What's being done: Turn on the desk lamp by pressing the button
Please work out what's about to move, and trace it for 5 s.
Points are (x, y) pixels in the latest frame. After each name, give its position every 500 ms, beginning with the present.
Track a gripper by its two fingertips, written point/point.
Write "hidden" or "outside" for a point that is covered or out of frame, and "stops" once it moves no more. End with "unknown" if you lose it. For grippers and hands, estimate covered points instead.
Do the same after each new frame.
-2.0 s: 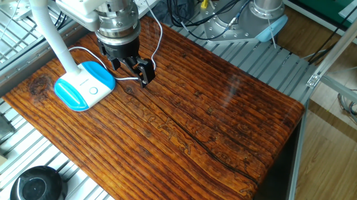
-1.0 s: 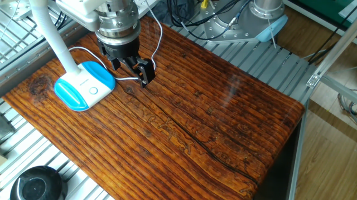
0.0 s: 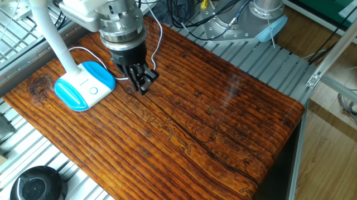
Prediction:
gripper: (140, 89)/(140, 89) (141, 92)/(140, 92) (138, 93)/(138, 93) (129, 83)/(128, 83) (130, 78)/(130, 78) (125, 76)/(125, 76) (127, 75)/(127, 75) (127, 69)/(127, 69) (122, 72)/(122, 72) (118, 72)/(118, 72) (112, 70)/(111, 70)

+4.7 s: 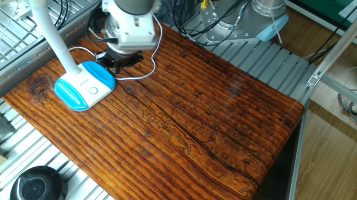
gripper: (116, 71)/(116, 71) (109, 70)/(109, 70) (103, 68)/(103, 68) (97, 72)/(97, 72) (93, 76)/(93, 76) (91, 81)/(90, 81) (90, 84)/(90, 84) (90, 87)/(90, 87) (93, 88)/(93, 88) stops

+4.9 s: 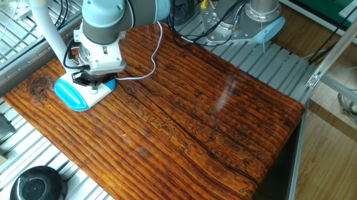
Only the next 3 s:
gripper: (94, 88)/(94, 88) (93, 88)/(93, 88) (93, 88)/(92, 89) (93, 89)/(92, 89) (94, 90)/(94, 90) (99, 87)/(98, 87) (108, 91)/(107, 91)

